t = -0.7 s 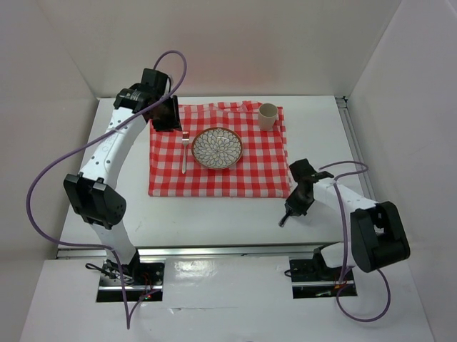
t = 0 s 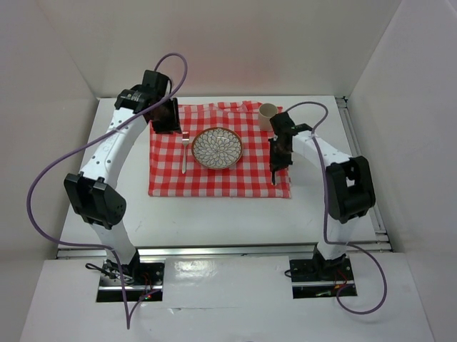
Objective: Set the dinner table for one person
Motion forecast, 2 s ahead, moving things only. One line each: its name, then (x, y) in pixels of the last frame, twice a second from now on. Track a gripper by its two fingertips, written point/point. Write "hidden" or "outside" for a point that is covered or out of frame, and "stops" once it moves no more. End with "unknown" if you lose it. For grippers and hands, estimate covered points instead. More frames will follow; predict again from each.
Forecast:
silver table knife: (272, 162) (264, 156) (262, 155) stops
robot's left gripper: (172, 132)/(181, 131) (170, 137)/(178, 135) (169, 139)/(178, 137) (168, 141)/(177, 140) (166, 142)/(175, 140)
robot's right gripper: (272, 169)/(275, 169) (264, 163)/(267, 163) (260, 162)/(264, 162) (259, 143)/(282, 145) (305, 145)/(328, 158)

